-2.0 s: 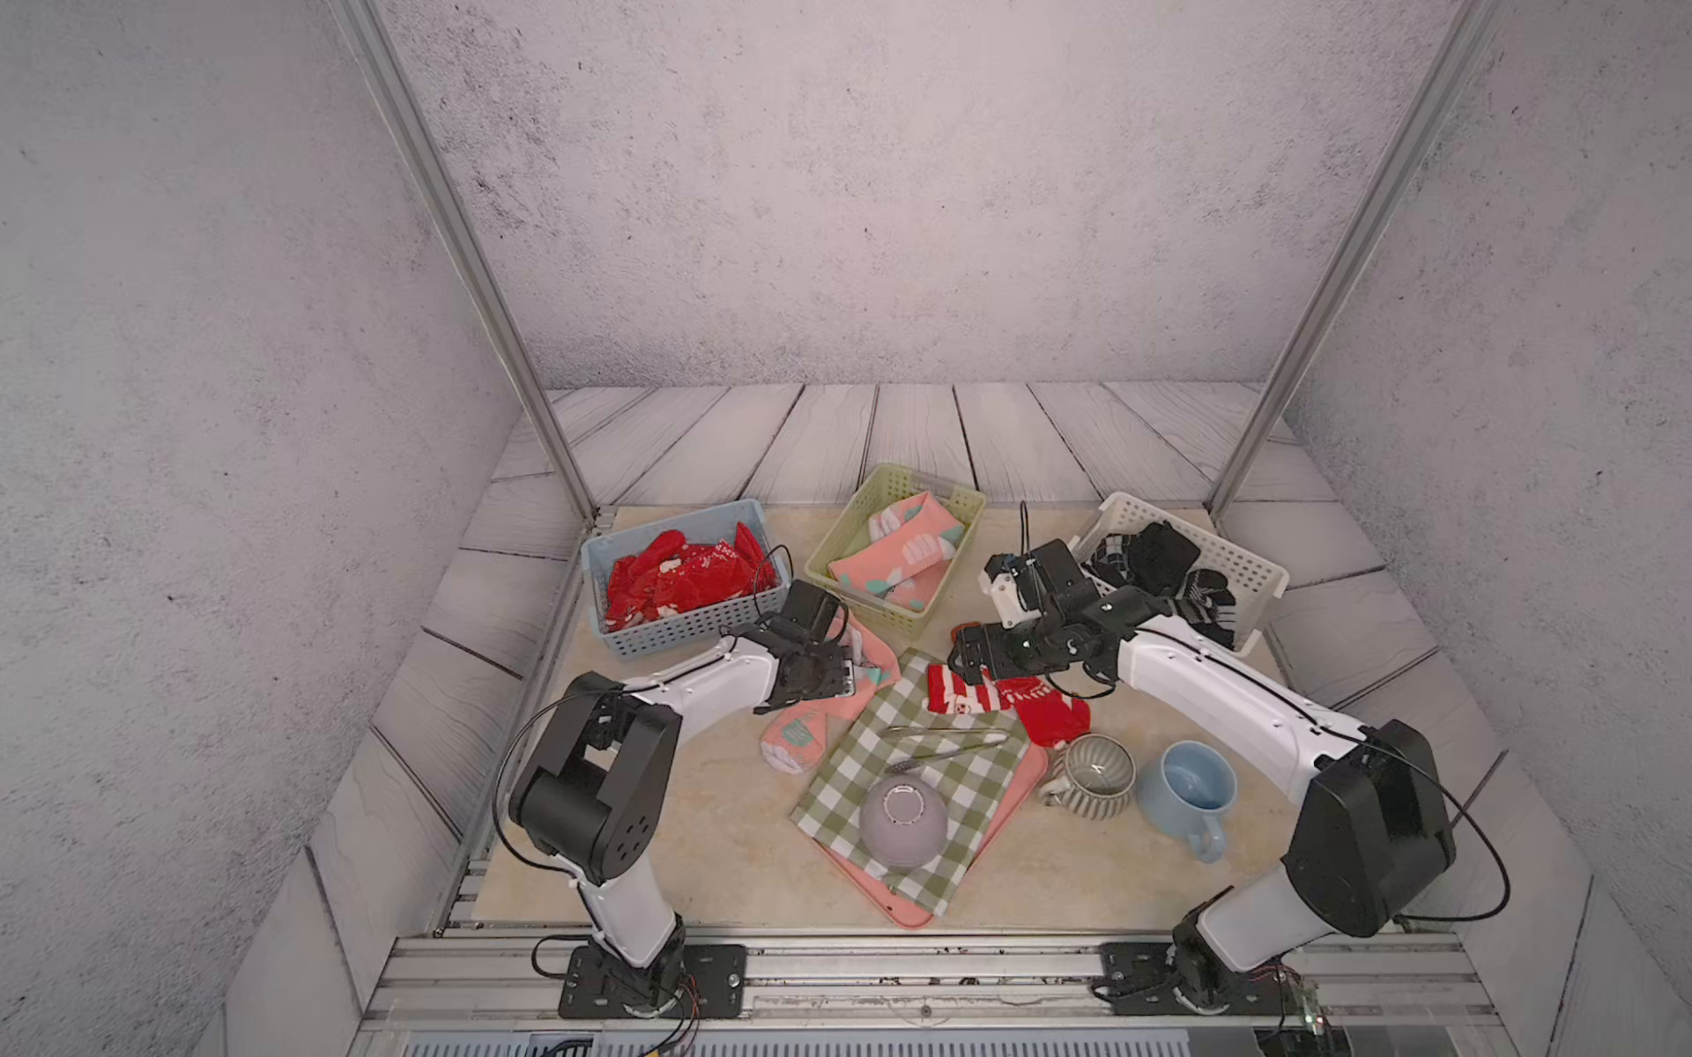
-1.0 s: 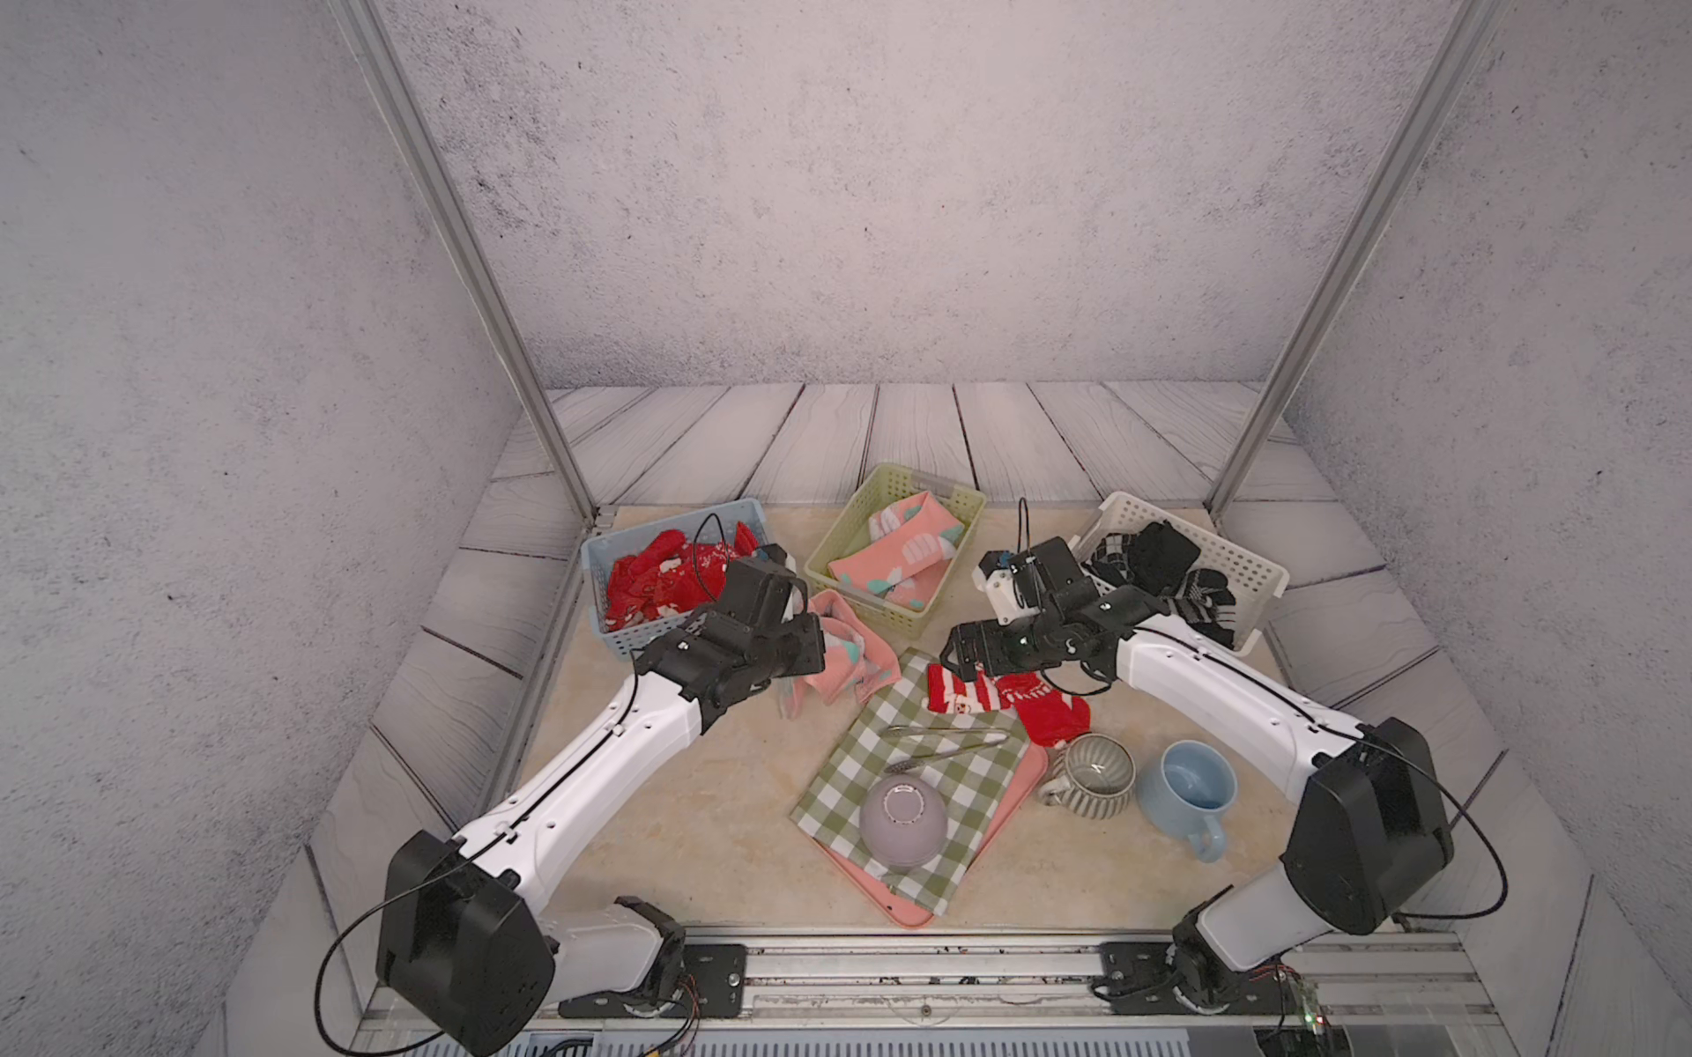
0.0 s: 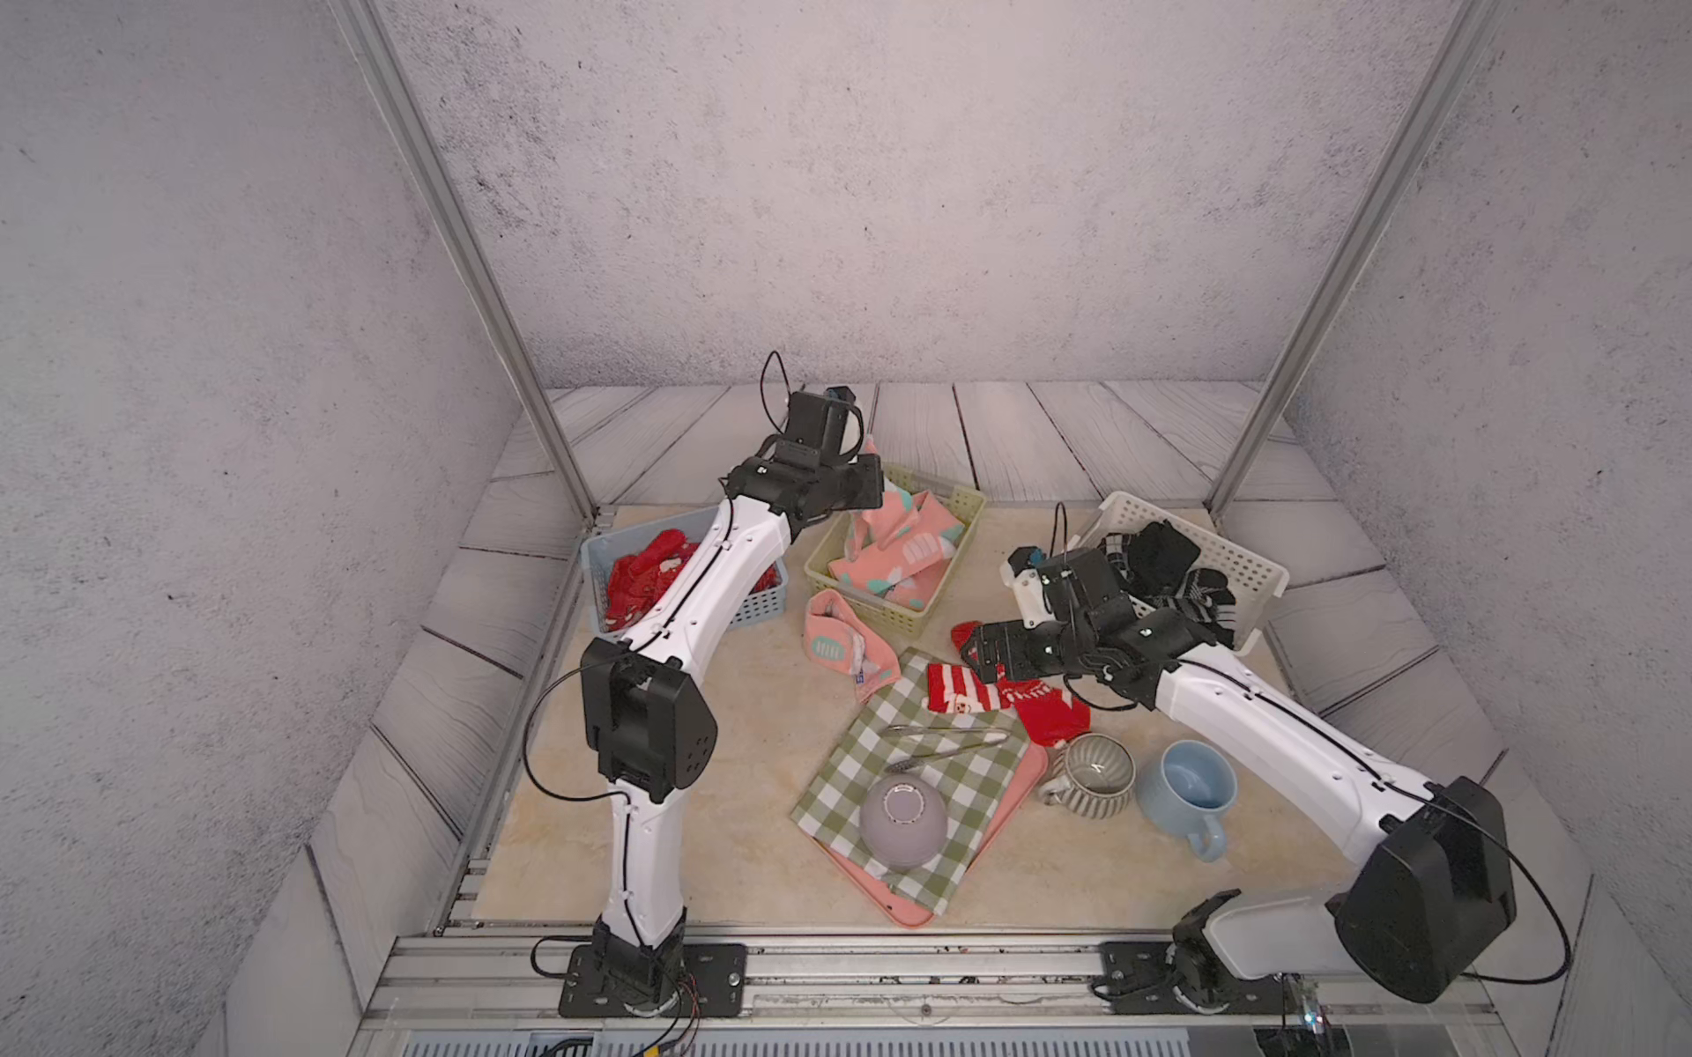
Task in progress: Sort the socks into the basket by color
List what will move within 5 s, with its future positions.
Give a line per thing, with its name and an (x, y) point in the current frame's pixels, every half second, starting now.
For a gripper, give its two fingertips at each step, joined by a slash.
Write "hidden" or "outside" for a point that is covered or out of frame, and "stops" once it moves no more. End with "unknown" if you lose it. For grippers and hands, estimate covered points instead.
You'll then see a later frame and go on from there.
pink sock with teal patches: (878, 528) (894, 550) (900, 557) (899, 559) (899, 557) (899, 555) (901, 552) (901, 550) hidden (899, 552) (899, 552)
pink sock with teal patches: (849, 645) (849, 645) (847, 647) (843, 650) (843, 650) (843, 650) (842, 649) (838, 645) (822, 579) (896, 468) (872, 515)
robot's left gripper: (872, 481)/(876, 481) (883, 544)/(886, 544) (870, 577)/(891, 577) (859, 556)/(897, 554) (836, 549)/(878, 547) (788, 610)/(832, 607) (775, 620)/(819, 616) stops
robot's right gripper: (964, 652)/(1025, 644) (978, 649)/(1040, 645) (977, 649)/(1038, 645) (973, 653)/(1034, 649) (957, 667)/(1014, 661) (857, 655)/(909, 640) (825, 669)/(865, 652) (841, 659)/(844, 657) (843, 595)/(846, 594) (912, 497)/(916, 497) (888, 548)/(891, 547)

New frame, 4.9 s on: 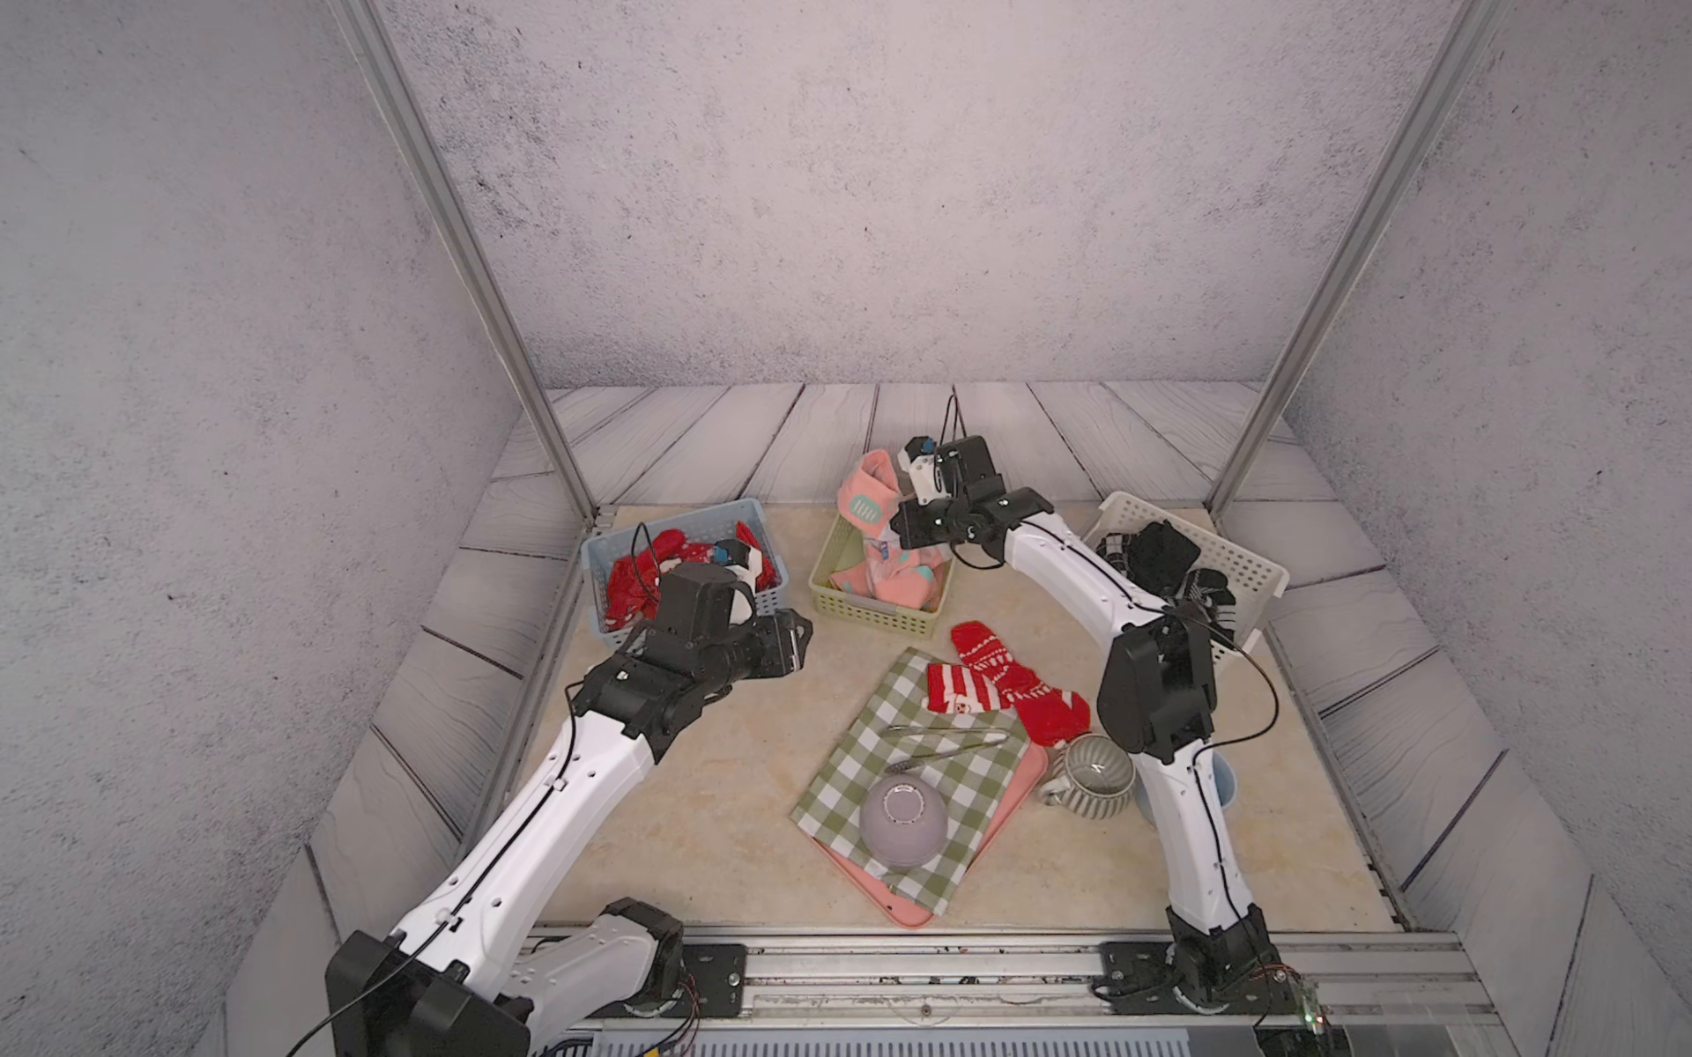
pink sock with teal patches: (872, 507) (872, 544) stops
robot's left gripper: (768, 631)/(810, 627) (775, 627)/(816, 623) (775, 622)/(818, 618) (764, 617)/(817, 612) (755, 623)/(821, 616) (761, 630)/(826, 626) (776, 640)/(840, 637) (778, 640)/(841, 636) (780, 638)/(843, 634) (798, 633)/(860, 633) (842, 627)/(900, 639)
robot's right gripper: (891, 524)/(894, 523) (887, 564)/(891, 564) (881, 566)/(915, 560) (881, 534)/(935, 525) (908, 543)/(966, 536) (957, 627)/(1006, 623) (987, 677)/(1029, 674) (1005, 681)/(1021, 680) (1016, 666)/(1017, 666) (1012, 652)/(1014, 652) (967, 658)/(969, 657)

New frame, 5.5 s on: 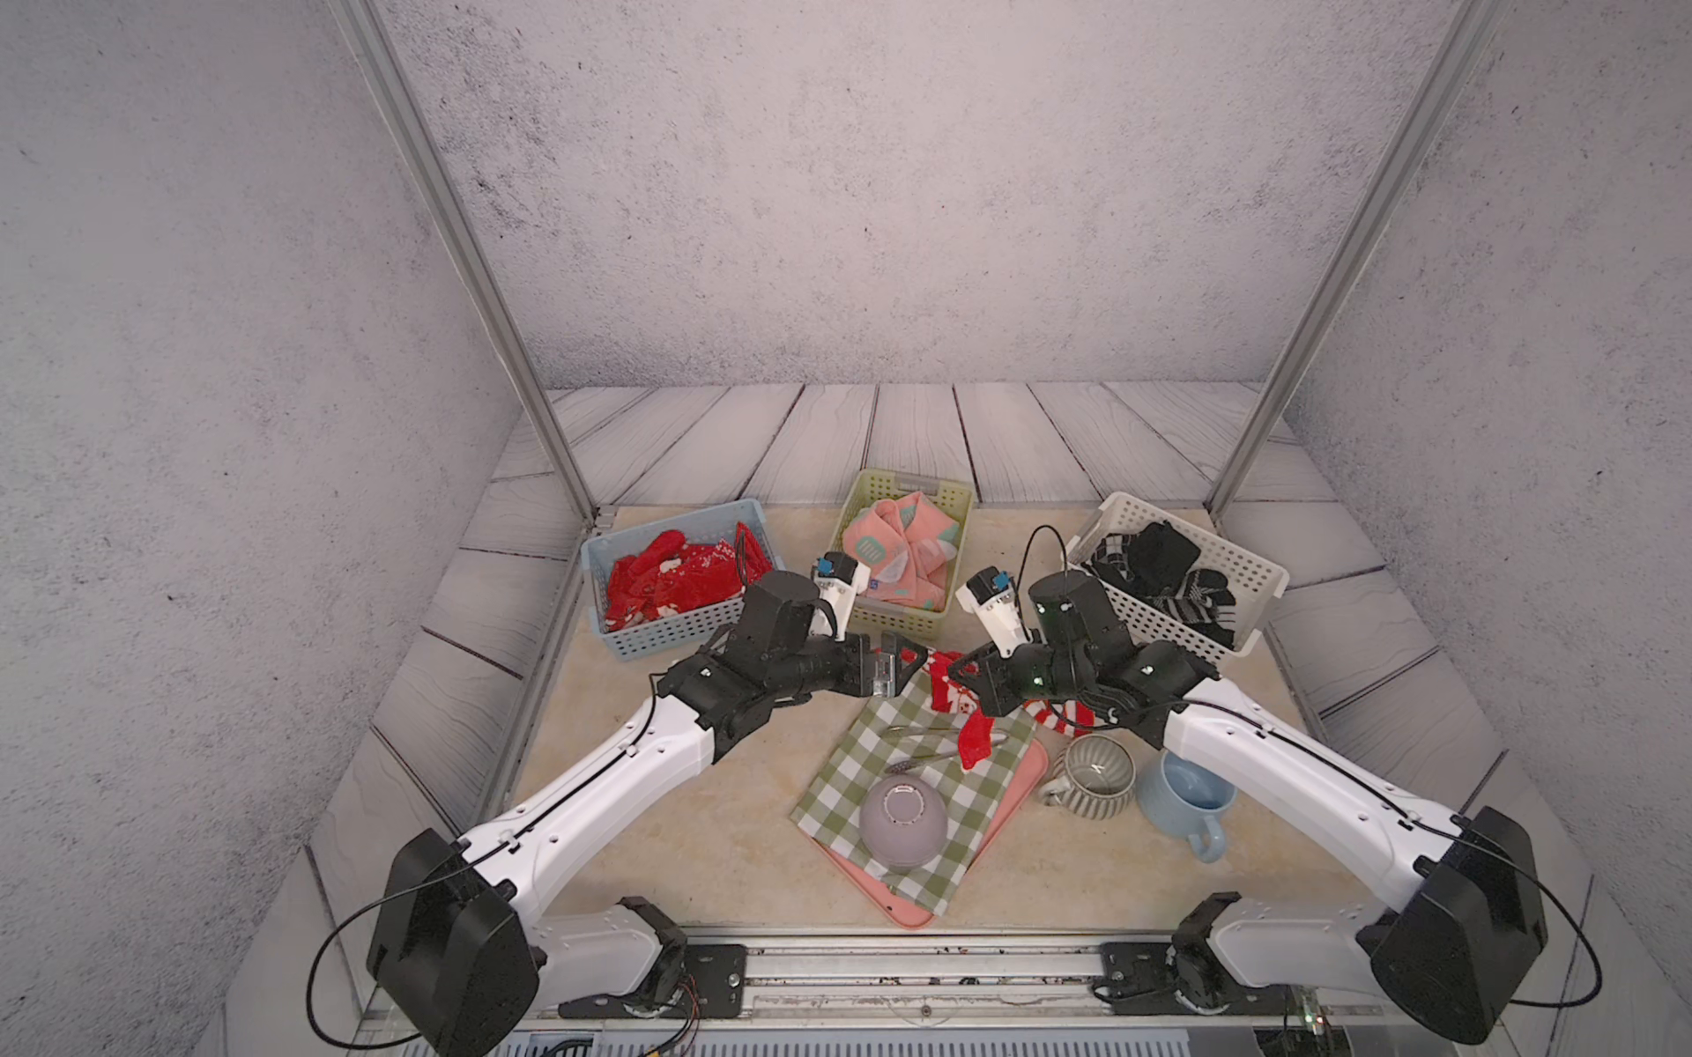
red patterned sock: (960, 698) (949, 694) (944, 703) (942, 706) (867, 658) (757, 591) (701, 568) stops
robot's left gripper: (868, 644)/(925, 653) (850, 650)/(907, 671) (852, 636)/(904, 681) (883, 669)/(899, 684) (868, 637)/(870, 637) (728, 536)/(730, 536) (647, 507)/(649, 507) (667, 580)/(669, 579) (641, 575)/(678, 565) (634, 566)/(668, 555) (667, 580)/(689, 573)
robot's right gripper: (949, 672)/(950, 671) (949, 672)/(950, 671) (936, 683)/(937, 682) (934, 687)/(935, 685) (919, 693)/(962, 664) (942, 672)/(991, 646) (957, 670)/(1009, 654) stops

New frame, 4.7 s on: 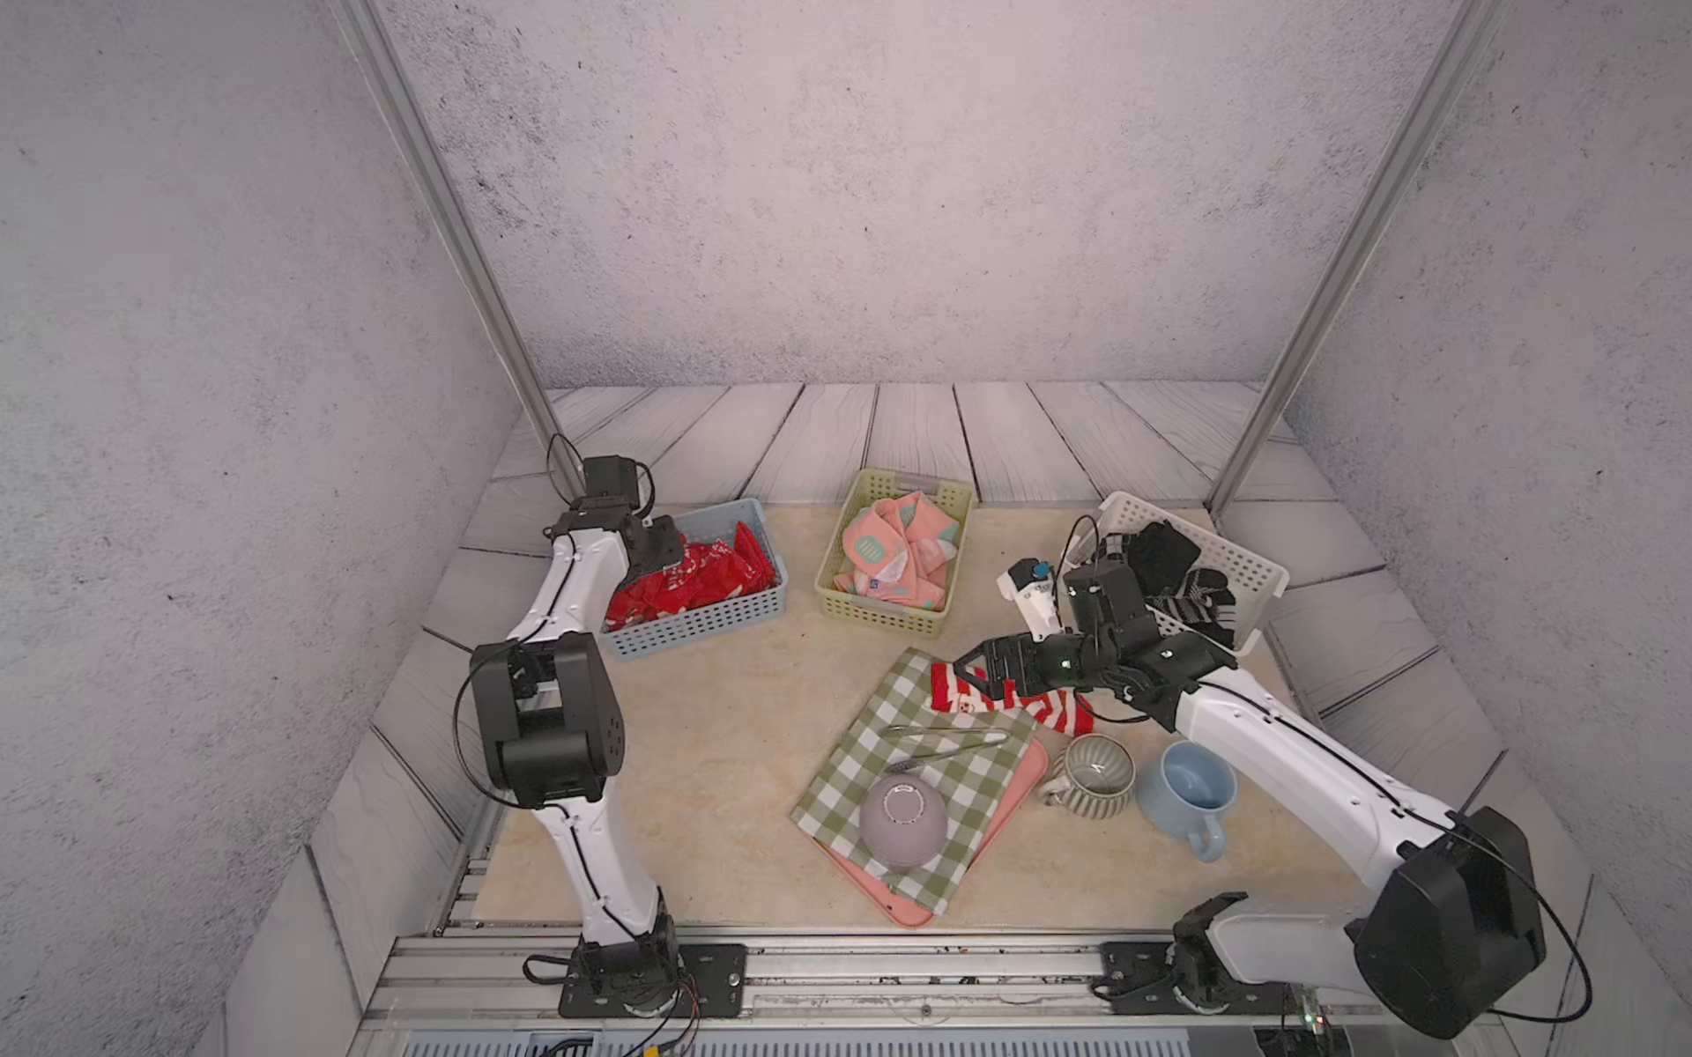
red and white striped sock: (1010, 698) (1010, 698) (1010, 698) (1010, 698) (1011, 696) (1010, 687) (992, 672) (969, 660) (962, 659) (956, 661) (856, 598)
robot's left gripper: (652, 559)/(677, 551) (667, 584)/(691, 575) (657, 552)/(693, 538) (659, 518)/(697, 504) (692, 526)/(731, 515) (734, 528)/(773, 521) (816, 566)/(855, 570) (901, 615)/(938, 642) (937, 634)/(966, 663) (959, 645)/(960, 646) (881, 580)/(882, 581)
robot's right gripper: (956, 667)/(1005, 656) (957, 673)/(1010, 664) (978, 683)/(1022, 679) (987, 685)/(1024, 685) (1010, 687)/(1016, 687) (1015, 667)/(1017, 667) (1014, 633)/(1016, 633) (985, 632)/(986, 632) (969, 631)/(970, 631) (968, 632)/(968, 632) (962, 632)/(997, 629)

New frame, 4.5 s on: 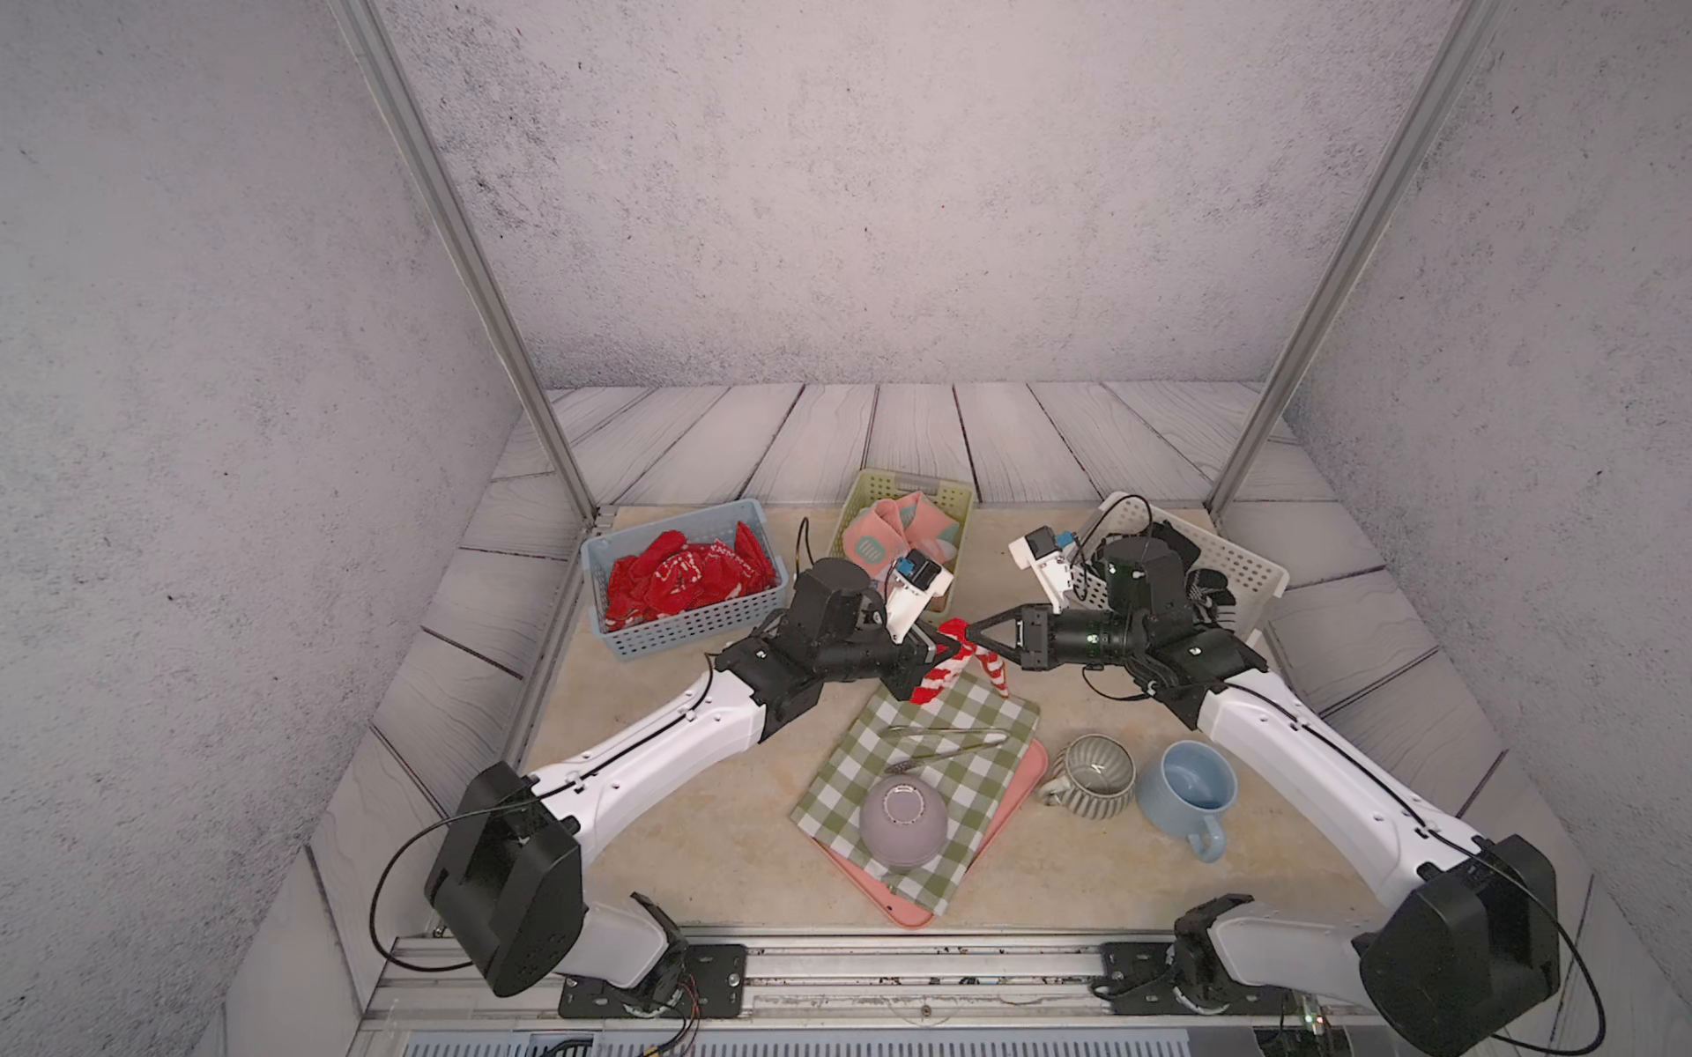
red and white striped sock: (954, 661) (849, 594) (746, 533) (683, 561) (653, 568) (651, 568) (650, 568) (652, 571) (653, 573) (653, 573) hidden
robot's left gripper: (957, 643)/(958, 644) (872, 575)/(874, 576) (745, 515)/(747, 514) (677, 530)/(679, 530) (627, 586)/(644, 580) (613, 587)/(644, 578) (628, 552)/(648, 546) (674, 590)/(690, 585) (667, 562)/(692, 554) (632, 502)/(699, 487) (678, 546)/(752, 545)
robot's right gripper: (967, 632)/(969, 632) (964, 631)/(998, 628) (974, 630)/(1015, 628) (979, 634)/(1022, 633) (977, 637)/(1021, 639) (976, 639)/(1019, 642) (975, 639)/(1019, 642) (978, 642)/(1021, 646) (979, 642)/(1024, 645) (1007, 640)/(1065, 645) (1054, 641)/(1122, 646)

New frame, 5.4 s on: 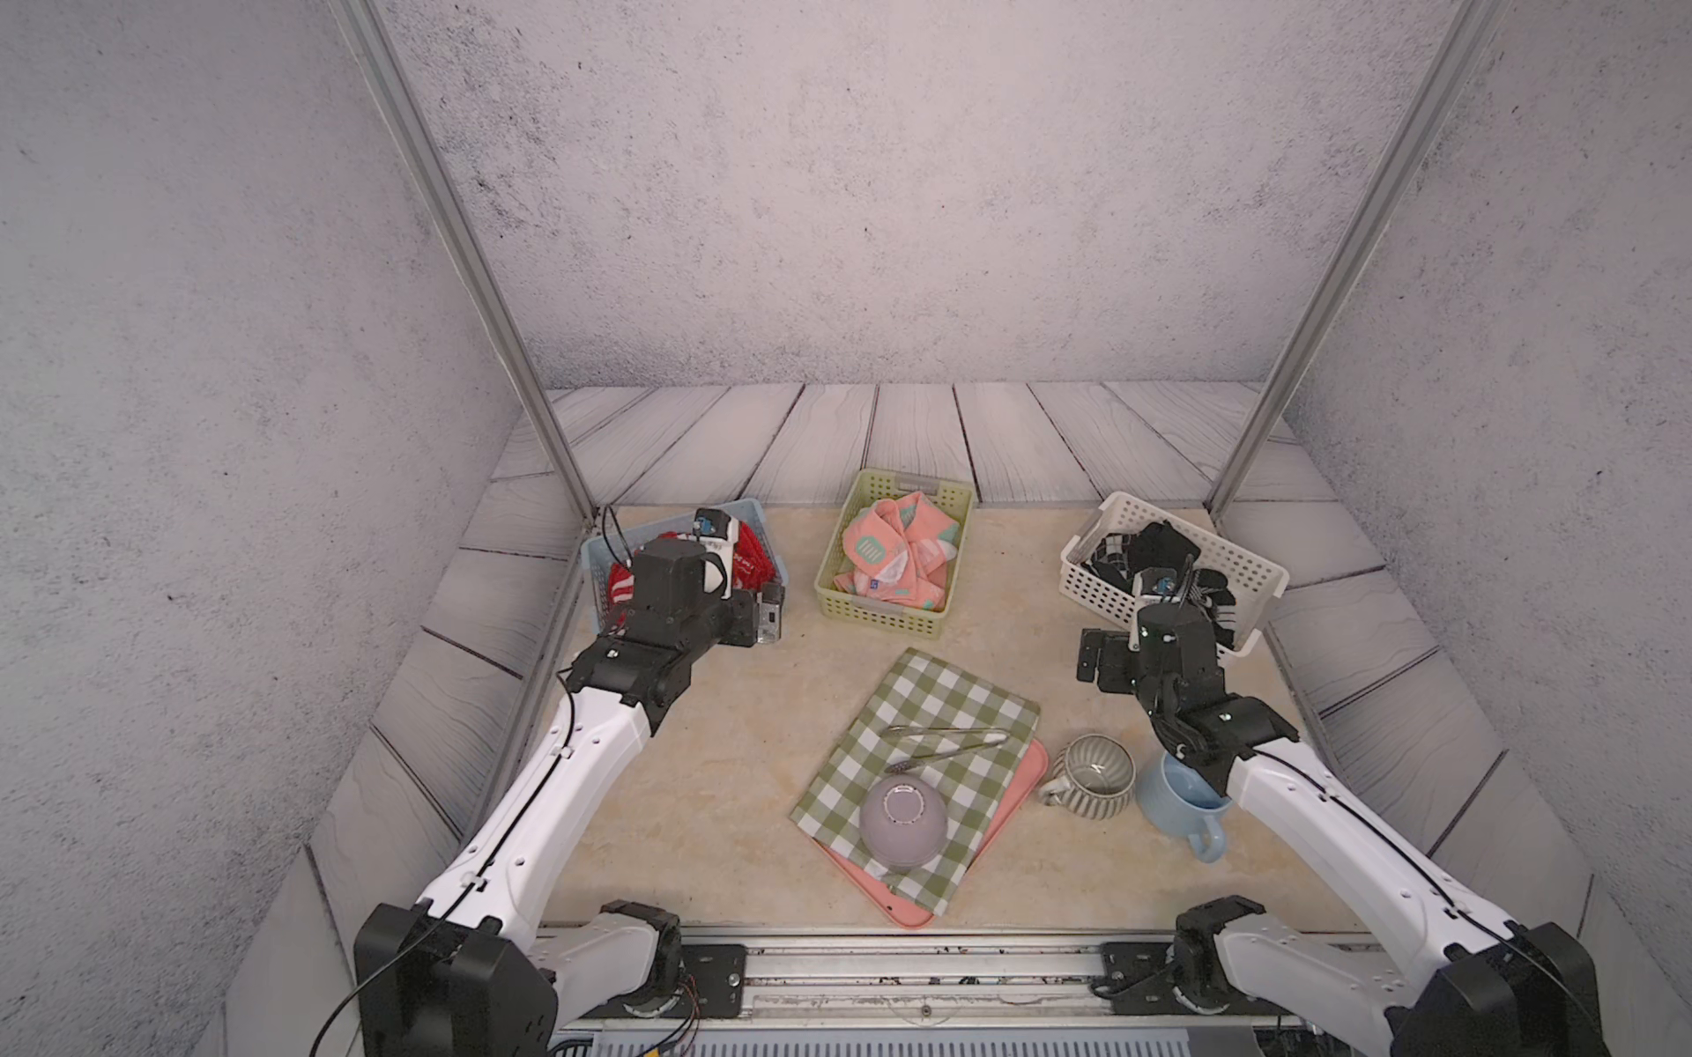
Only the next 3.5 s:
robot's left gripper: (710, 584)/(780, 591) (720, 602)/(788, 611) (681, 608)/(750, 610) (643, 642)/(710, 638) stops
robot's right gripper: (1089, 634)/(1163, 641) (1142, 633)/(1216, 653) (1137, 639)/(1207, 656) (1120, 642)/(1188, 655) stops

